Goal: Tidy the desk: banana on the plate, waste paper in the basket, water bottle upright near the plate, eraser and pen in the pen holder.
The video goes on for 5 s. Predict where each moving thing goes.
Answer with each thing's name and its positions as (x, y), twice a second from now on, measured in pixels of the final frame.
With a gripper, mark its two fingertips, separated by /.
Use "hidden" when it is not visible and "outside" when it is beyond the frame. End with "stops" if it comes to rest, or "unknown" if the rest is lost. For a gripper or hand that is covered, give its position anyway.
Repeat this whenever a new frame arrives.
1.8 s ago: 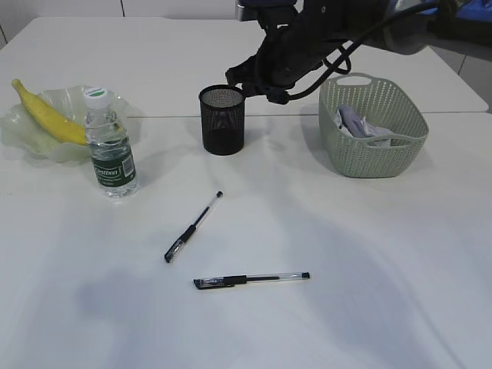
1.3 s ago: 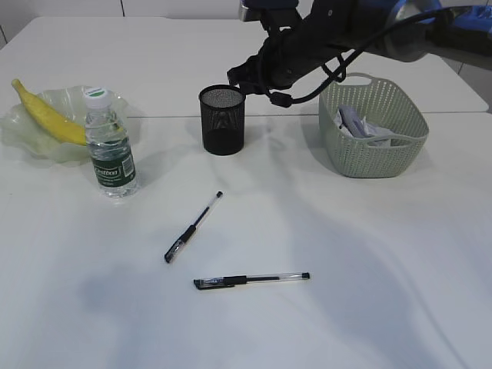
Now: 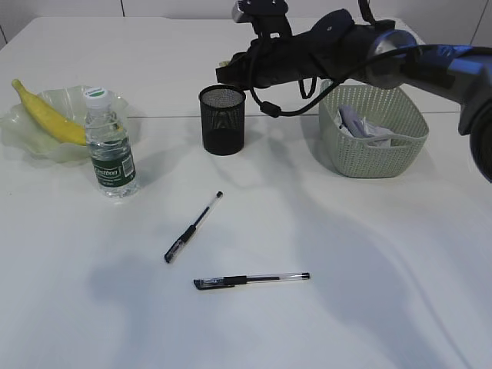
small pale yellow eraser: (224, 67) (224, 70) (219, 97) (219, 111) (218, 126) (218, 138) (218, 138) (218, 138) (218, 138) hidden hidden
robot's right gripper: (225, 78)/(231, 76) (225, 80)/(233, 79) (223, 81)/(235, 78) (222, 81)/(236, 78) (239, 69)/(253, 67) (259, 80)/(274, 77) (284, 117)/(299, 111) (273, 153)/(285, 141) (260, 205)/(267, 189) (254, 200)/(252, 180) (232, 258)/(228, 239)

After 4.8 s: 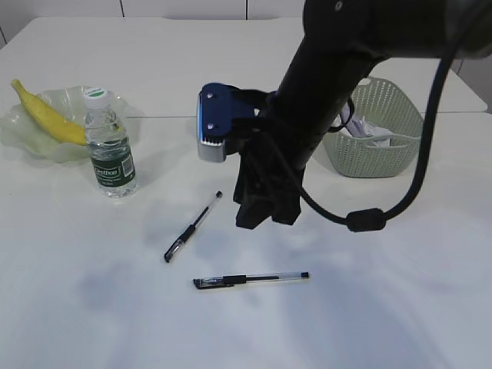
robot's right gripper: (244, 221)/(241, 202) (233, 271)/(228, 252) (235, 282)/(231, 264) (241, 288)/(236, 270) (239, 285)/(236, 267) (240, 285)/(237, 267) (240, 288)/(237, 269) (240, 289)/(238, 271) (240, 290)/(238, 273) (242, 292)/(240, 279) (242, 289)/(241, 284)

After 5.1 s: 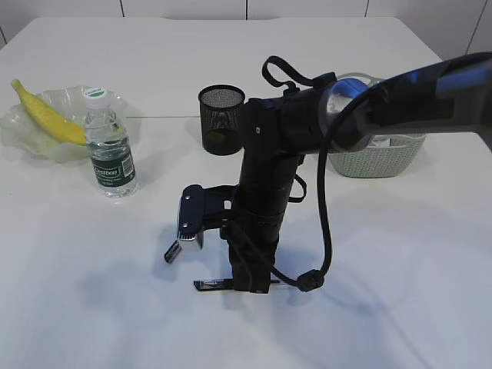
black and clear gel pen: (251, 284) (251, 283) (249, 277) (259, 252) (283, 191) (268, 140) (265, 76) (257, 59) (242, 46) (229, 47) (227, 48)
robot's right gripper: (242, 288)/(241, 285) (242, 288)/(242, 286) (239, 282)/(239, 279) (248, 261)/(248, 259) (273, 191)/(273, 189) (258, 138)/(258, 136) (261, 66)/(263, 65) (256, 61)/(257, 60) (236, 38)/(238, 37) (224, 43)/(226, 41) (223, 39)/(224, 37)

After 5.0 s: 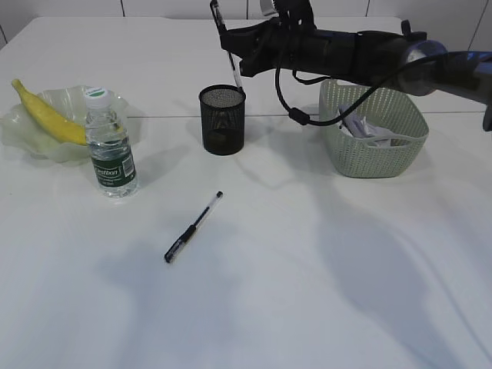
black and clear gel pen: (228, 48) (225, 52) (227, 58) (228, 62) (229, 62) (229, 62) (230, 62) (230, 62) (217, 103) (215, 111) (215, 111)
robot's right gripper: (223, 40)/(224, 39) (219, 49)/(221, 47) (219, 56)/(221, 55) (222, 56)/(224, 55) (223, 56)/(225, 55) (223, 56)/(225, 55) (224, 56)/(226, 55) (223, 57)/(227, 54) (223, 57)/(228, 54) (223, 57)/(228, 54) (226, 52)/(231, 49)

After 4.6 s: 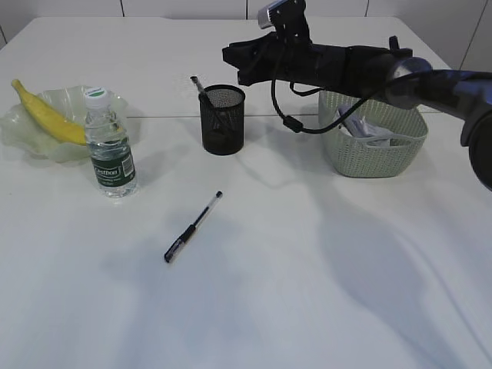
robot's right gripper: (223, 55)/(228, 52) (230, 52)/(234, 49) (249, 47)/(254, 44) (243, 102)/(248, 98) (241, 171)/(246, 166) (195, 185)/(197, 178) (188, 207)/(185, 199) (183, 232)/(178, 223) (181, 225)/(176, 216) (182, 225)/(176, 217) (185, 222)/(175, 211)

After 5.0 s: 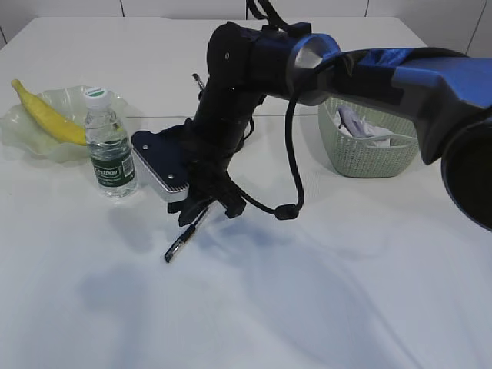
robot's right gripper: (183, 222)/(174, 212) (191, 223)/(176, 208) (198, 231)/(183, 216) (199, 230)/(185, 216) (199, 234)/(185, 220) (197, 241)/(183, 227) (194, 232)/(180, 218) (197, 240)/(183, 227) (200, 240)/(187, 226) (199, 238)/(190, 229) (198, 238)/(195, 234)

